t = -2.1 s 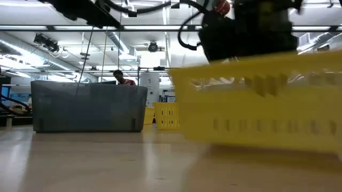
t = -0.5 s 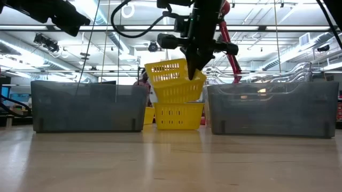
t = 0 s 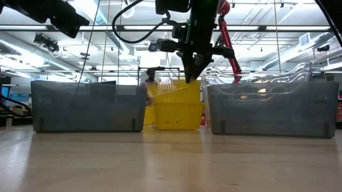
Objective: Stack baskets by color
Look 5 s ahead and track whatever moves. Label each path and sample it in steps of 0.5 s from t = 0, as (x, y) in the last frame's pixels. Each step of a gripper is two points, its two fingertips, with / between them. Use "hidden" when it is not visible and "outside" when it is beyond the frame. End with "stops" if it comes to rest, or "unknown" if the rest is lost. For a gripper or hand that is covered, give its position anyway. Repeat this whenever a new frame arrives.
yellow slotted basket: (175, 97) (179, 113) stops
yellow slotted basket: (135, 115) (135, 115) (135, 115) (135, 115) (135, 115) (135, 115) (135, 115) (135, 115) (133, 115) (138, 93) (163, 63)
robot's left gripper: (86, 22)/(74, 12) (96, 42)/(88, 35) (109, 76)/(107, 74) (111, 95)/(111, 94) (116, 97)/(116, 97) (126, 88)/(127, 89) (135, 93)/(135, 94) (129, 109)/(127, 111) (126, 116)/(125, 117) (142, 93)/(142, 93) (169, 58)/(169, 58)
robot's right gripper: (189, 82)/(192, 82) (186, 73)/(193, 73) (179, 65)/(182, 66) (184, 49)/(185, 49) (198, 44)/(198, 45) (211, 33)/(211, 33) (212, 39)/(212, 39) (212, 40)/(212, 40) (211, 38)/(211, 39) (211, 38)/(211, 39) (219, 37)/(220, 37)

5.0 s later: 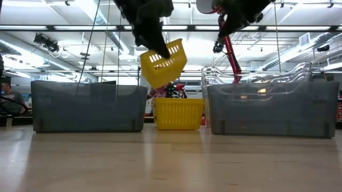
yellow slotted basket: (163, 63) (170, 82) (172, 95) (173, 107) (173, 110) (173, 110) (173, 110) (173, 110) (173, 110) (173, 110) (180, 109)
robot's left gripper: (169, 58)/(169, 58) (178, 80)/(178, 80) (176, 87)/(176, 87) (173, 86)/(176, 85) (138, 67)/(135, 61) (118, 76)/(115, 70) (114, 88)/(115, 87) (114, 89)/(114, 88) (109, 103)/(109, 102) (86, 101)/(80, 101) (50, 96)/(47, 96)
robot's right gripper: (219, 37)/(220, 37) (225, 28)/(225, 28) (225, 28)/(225, 28) (225, 28)/(225, 28) (226, 32)/(226, 32) (221, 28)/(222, 28) (220, 28)/(220, 28) (220, 27)/(220, 27) (219, 26)/(219, 26) stops

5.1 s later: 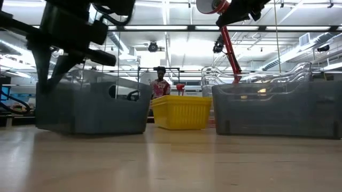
gray translucent bin: (93, 103) (84, 104) (91, 105) (91, 105) (91, 105) (91, 105) (92, 98) (93, 81) (97, 68) (94, 69) (90, 76)
robot's left gripper: (47, 96)/(41, 95) (47, 93)/(45, 93) (64, 79)/(32, 75) (80, 81)/(74, 83) (92, 82)/(93, 81) (88, 101)/(90, 99) (86, 108)/(86, 107) (101, 75)/(101, 75) (113, 51)/(113, 51) (102, 57)/(102, 57) (101, 59)/(101, 59)
robot's right gripper: (217, 24)/(218, 25) (217, 24)/(217, 24) (217, 24)/(217, 24) (215, 21)/(215, 22) (212, 25)/(212, 25) (215, 31)/(215, 31) (219, 32)/(219, 33) (224, 29)/(224, 30) (219, 46)/(219, 46) (217, 47)/(216, 47) (212, 54)/(212, 54)

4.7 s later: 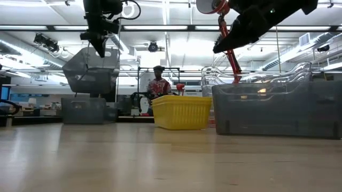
gray translucent bin: (91, 71) (89, 80) (90, 82) (91, 83) (93, 91) (94, 98) (93, 97) (92, 97) (92, 97) (91, 97) (92, 90)
robot's left gripper: (102, 57)/(102, 57) (101, 66)/(101, 66) (102, 72)/(102, 72) (105, 73)/(105, 73) (107, 82)/(107, 82) (104, 82)/(102, 82) (107, 88)/(106, 88) (103, 88)/(103, 88) (104, 88)/(103, 87) (104, 88)/(103, 88) (102, 85)/(102, 85)
robot's right gripper: (214, 51)/(214, 51) (212, 54)/(212, 54) (213, 60)/(213, 60) (213, 60)/(213, 60) (213, 60)/(213, 60) (213, 59)/(213, 60) (213, 59)/(213, 59) (213, 59)/(213, 59) (213, 58)/(212, 58) stops

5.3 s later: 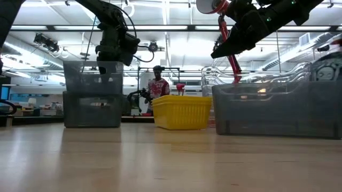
gray translucent bin: (94, 84) (91, 96) (97, 102) stops
robot's left gripper: (105, 85)/(105, 85) (99, 93)/(99, 93) (100, 92)/(98, 92) (126, 80)/(124, 79) (161, 66)/(160, 65) (205, 59)/(207, 56) (236, 75)/(243, 72) (250, 61)/(264, 60) (260, 54)/(273, 50) (266, 85)/(275, 81) (261, 97)/(263, 97)
robot's right gripper: (212, 56)/(212, 56) (211, 55)/(211, 55) (212, 56)/(212, 56) (226, 65)/(226, 65) (257, 69)/(257, 69) (294, 68)/(294, 68) (287, 48)/(287, 48) (283, 47)/(283, 47) (288, 42)/(288, 42) (283, 38)/(283, 38) (285, 31)/(285, 31)

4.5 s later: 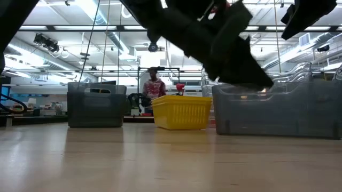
gray translucent bin: (97, 102) (97, 102) (97, 102) (97, 102) (97, 102) (97, 102) (97, 102) (96, 102) (94, 101) (94, 98) (107, 97)
gray translucent bin: (96, 110) (96, 110) (96, 110) (96, 110) (96, 110) (96, 110) (96, 110) (96, 110) (94, 109) (93, 108) (106, 107)
gray translucent bin: (279, 110) (279, 110) (262, 84) (204, 66) (155, 61) (125, 57) (110, 50) (95, 49) (93, 63) (99, 67) (111, 68)
robot's left gripper: (266, 85)/(275, 81) (261, 97)/(263, 97) (247, 68)/(247, 68) (179, 45)/(178, 45) (136, 49)/(135, 49) (92, 44)/(92, 44) (87, 46)/(87, 47) (69, 39)/(68, 39) (62, 46)/(61, 46) (70, 45)/(69, 45) (77, 59)/(77, 59)
robot's right gripper: (283, 38)/(283, 38) (285, 31)/(285, 31) (286, 29)/(286, 29) (285, 27)/(285, 28) (284, 27)/(284, 27) (284, 27)/(284, 27) (285, 39)/(285, 39) (275, 26)/(275, 26) (266, 25)/(266, 26) stops

